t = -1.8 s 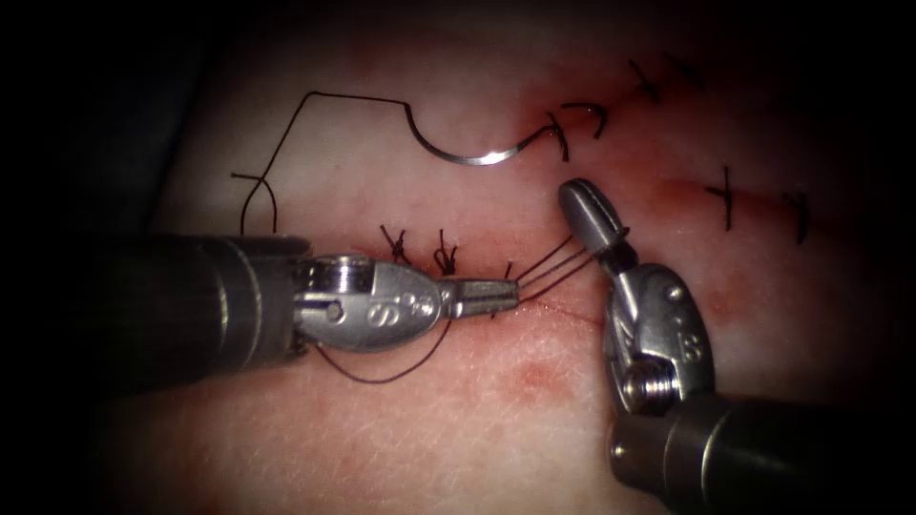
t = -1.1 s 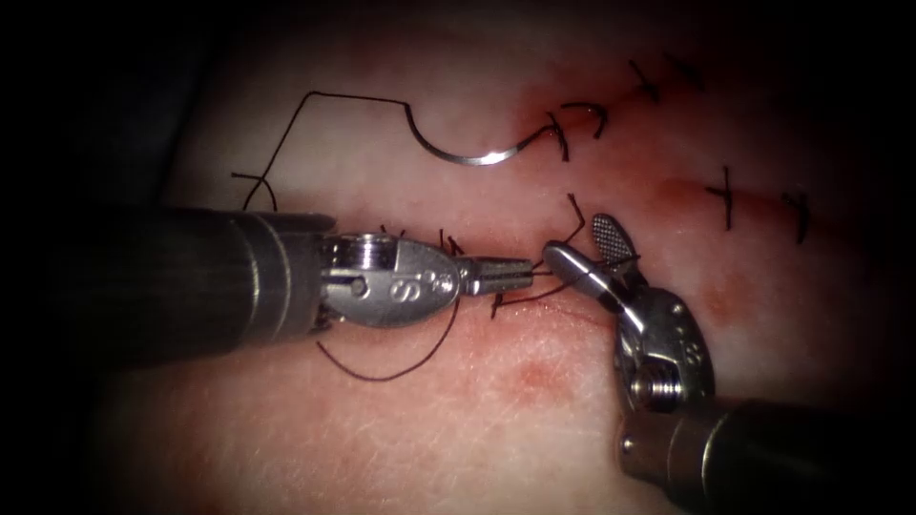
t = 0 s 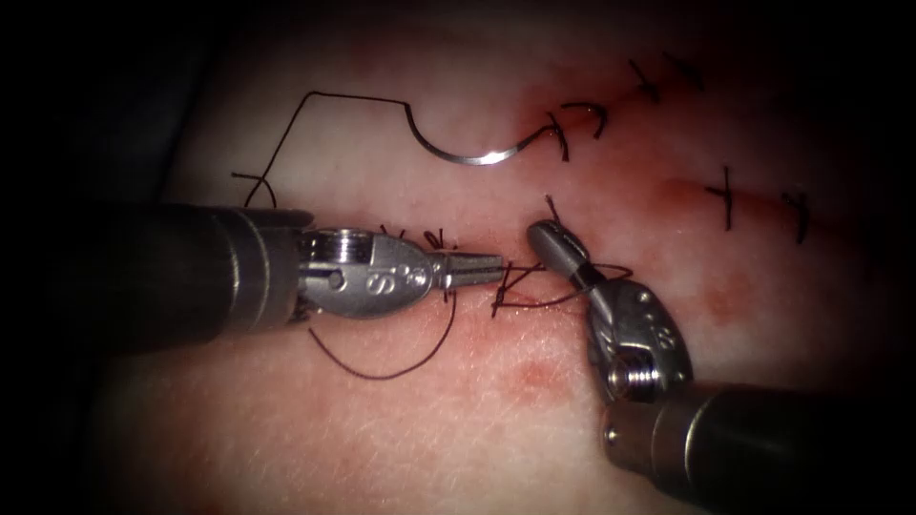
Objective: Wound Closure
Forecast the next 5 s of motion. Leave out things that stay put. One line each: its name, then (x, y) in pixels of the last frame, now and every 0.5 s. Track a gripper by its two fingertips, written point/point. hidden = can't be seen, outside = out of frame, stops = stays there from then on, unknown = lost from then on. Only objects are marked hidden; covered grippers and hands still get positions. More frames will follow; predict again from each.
long black suture thread: (369, 256) (366, 222) (386, 182) (389, 172) (395, 163) (394, 170) (390, 205) (366, 239) (343, 250) (329, 254) (315, 258)
short black suture tail: (563, 233) (531, 278) (499, 303) (481, 340) (479, 340) (483, 350) (492, 375) stops
left gripper: (502, 262)/(502, 275) (467, 106)/(467, 117) (479, 17)/(479, 27) (490, 0)/(491, 9) outside outside (411, 72)/(412, 82) (338, 154)/(340, 169) (292, 201)/(293, 219) (291, 223)/(292, 243) (290, 245)/(291, 267)
right gripper: (532, 229)/(544, 223) (507, 270)/(517, 262) (488, 310)/(499, 300) (459, 349)/(469, 338) (457, 350)/(467, 339) (456, 366)/(474, 343) (449, 408)/(500, 339) (502, 372)/(549, 304) (503, 332)/(545, 265) (470, 317)/(508, 247) (437, 302)/(470, 229)

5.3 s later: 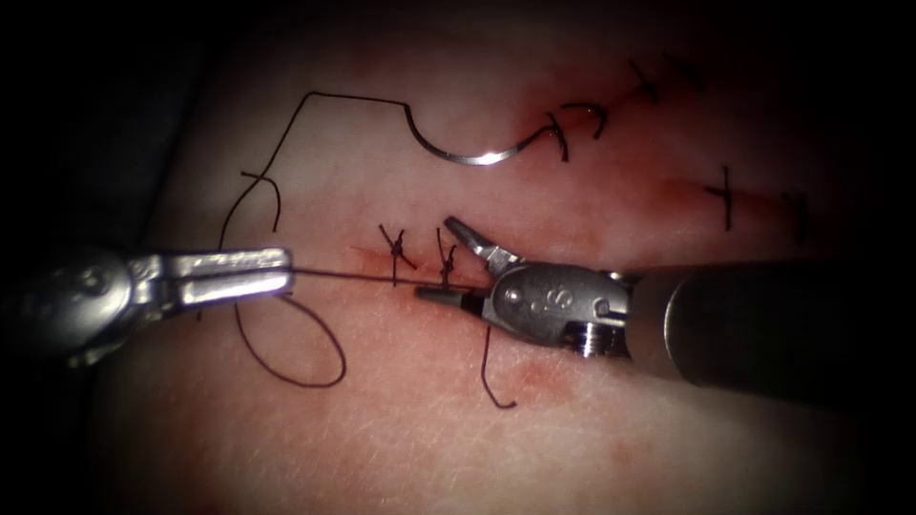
long black suture thread: (306, 260) (314, 257) (322, 254) (323, 257) (265, 315) (293, 351) stops
left gripper: (289, 259)/(291, 282) (293, 272)/(294, 295) (297, 285)/(298, 308) (295, 300)/(296, 325) outside (381, 445)/(375, 513) (326, 320)/(325, 407) (460, 353)/(461, 434) (525, 379)/(524, 439) (518, 378)/(517, 415) (499, 373)/(499, 386)
right gripper: (417, 293)/(448, 219) (413, 276)/(434, 233) (409, 259)/(419, 246) (458, 325)/(491, 248) (743, 269)/(784, 197) (700, 252)/(744, 187) (681, 253)/(719, 186) (655, 264)/(699, 196) (634, 275)/(677, 207) (579, 310)/(617, 237) (515, 351)/(547, 272)

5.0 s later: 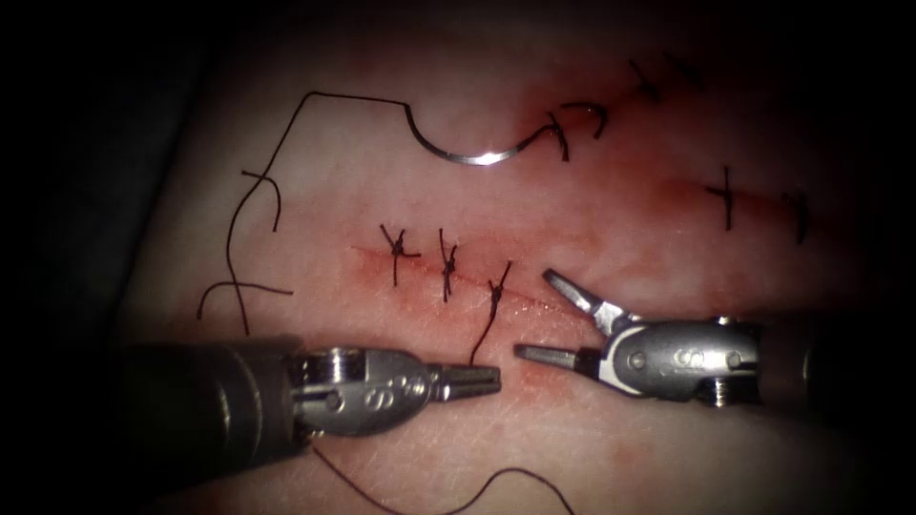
short black suture tail: (474, 368) (488, 369) (488, 373) (482, 382) (342, 405) (226, 393) (186, 379) (169, 379) stops
left gripper: (499, 373)/(499, 386) (508, 373)/(508, 386) (510, 381)/(510, 395) (507, 399)/(507, 413) (364, 433)/(365, 446) (248, 415)/(252, 439) (188, 412)/(197, 446) (207, 357)/(223, 426) (355, 250)/(372, 316) (547, 146)/(558, 173) (515, 92)/(540, 164)
right gripper: (515, 351)/(547, 272) (469, 346)/(481, 272) (426, 333)/(438, 263) (417, 302)/(425, 274) (476, 323)/(491, 275) (522, 347)/(543, 274) (524, 349)/(549, 276) (543, 352)/(572, 276) (573, 355)/(604, 279) (603, 359)/(635, 285) (634, 356)/(667, 283)

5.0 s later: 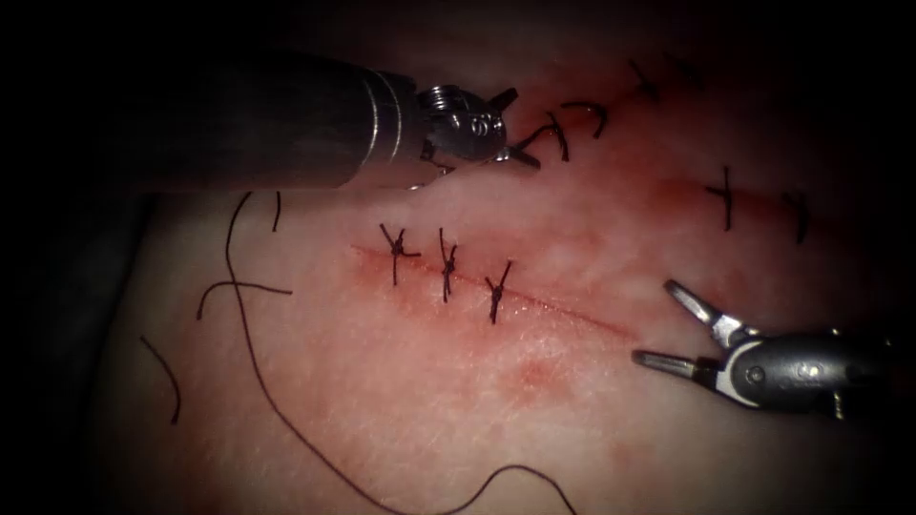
curved metal suture needle: (465, 154) (465, 154) (471, 150) (477, 196) (454, 232) (422, 272) (419, 311) (422, 307) (425, 306) (427, 309) (433, 309)
long black suture thread: (293, 351) (293, 351) (298, 318) (303, 295) (321, 272) (317, 272) (325, 282) (328, 278) (330, 277) stops
bent black thread scrap: (269, 192) (269, 192) (296, 197) hidden (298, 197) stops
left gripper: (515, 92)/(540, 164) (499, 102)/(522, 163) (514, 147)/(520, 170) (540, 203)/(535, 225) (524, 288)/(517, 309) (490, 344)/(478, 369) (480, 388)/(468, 413) (482, 385)/(471, 411) (485, 386)/(474, 411) (487, 389)/(476, 415) (489, 363)/(462, 432)
right gripper: (634, 356)/(667, 283) (631, 360)/(666, 289) (631, 366)/(664, 293) (635, 362)/(670, 289) (624, 289)/(637, 219) (537, 284)/(530, 225) (474, 282)/(461, 229) (432, 290)/(416, 239) (403, 298)/(386, 250) (399, 295)/(383, 249) (401, 278)/(393, 252)

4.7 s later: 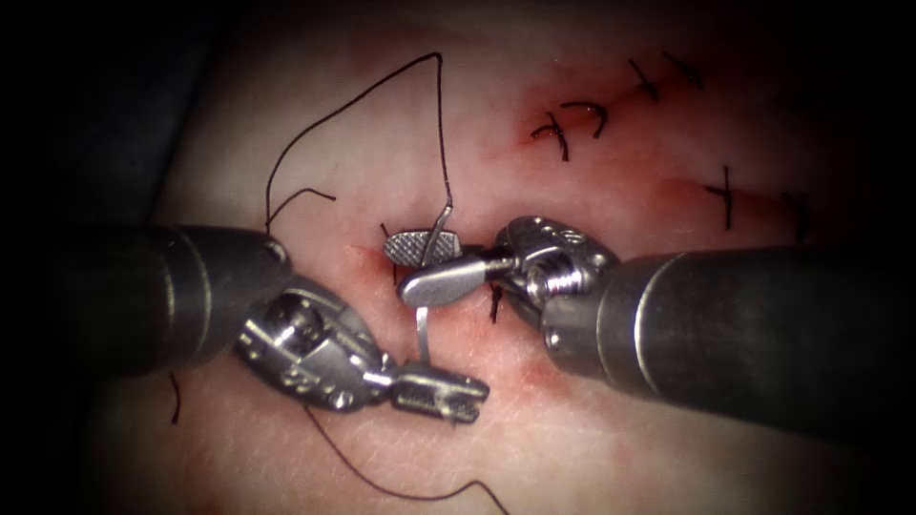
curved metal suture needle: (428, 310) (437, 308) (525, 269) (581, 236) (592, 223) (581, 225) (569, 228) (548, 258) (519, 328) (506, 368) (501, 370)
long black suture thread: (332, 279) (339, 273) (407, 228) (451, 211) (442, 228) (432, 238) (423, 249) (416, 267) (416, 307) (423, 342) (424, 349)
left gripper: (488, 391)/(477, 416) (490, 345)/(452, 442) (466, 313)/(438, 442) (530, 344)/(528, 363) (542, 328)/(542, 340) (532, 339)/(532, 353) (521, 350)/(521, 366) (508, 363)/(508, 380) (484, 369)/(484, 387) (464, 363)/(464, 381) (464, 362)/(464, 378)
right gripper: (399, 292)/(384, 246) (402, 269)/(399, 256) (500, 225)/(502, 209) (562, 201)/(575, 180) (560, 205)/(575, 182) (552, 211)/(566, 189) (543, 217)/(557, 195) (531, 236)/(542, 217) (511, 286)/(520, 272) (494, 330)/(505, 316) (489, 336)/(499, 321)

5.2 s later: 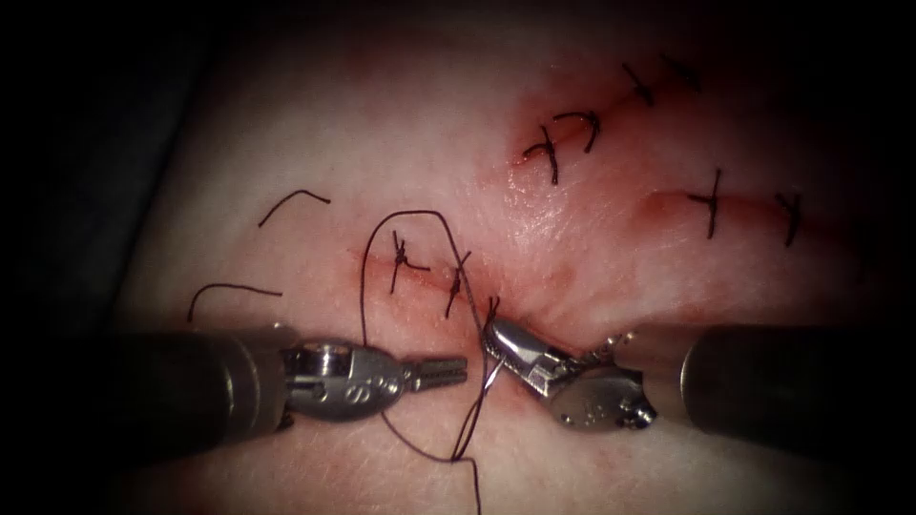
curved metal suture needle: (498, 370) (501, 365) (564, 328) (581, 308) (564, 249) (534, 239) (513, 268) (519, 280) (559, 253) (577, 234) (589, 219)
long black suture thread: (422, 349) (424, 342) (477, 297) (494, 279) (447, 270) (440, 249) (443, 243) (438, 247) (474, 249) (506, 247) (533, 245)
left gripper: (467, 362)/(467, 378) (471, 362)/(471, 376) (505, 358)/(505, 370) (531, 360)/(531, 372) (515, 366)/(515, 378) (500, 371)/(500, 383) (491, 365)/(491, 377) (484, 363)/(484, 375) (478, 364)/(478, 376) (486, 328)/(496, 365) (499, 281)/(520, 352)
right gripper: (485, 338)/(495, 322) (485, 335)/(497, 319) (541, 300)/(557, 279) (555, 280)/(572, 258) (528, 241)/(545, 216) (497, 240)/(516, 210) (466, 274)/(474, 255) (469, 294)/(474, 279) (493, 288)/(509, 229) (539, 270)/(556, 197) (591, 249)/(604, 174)

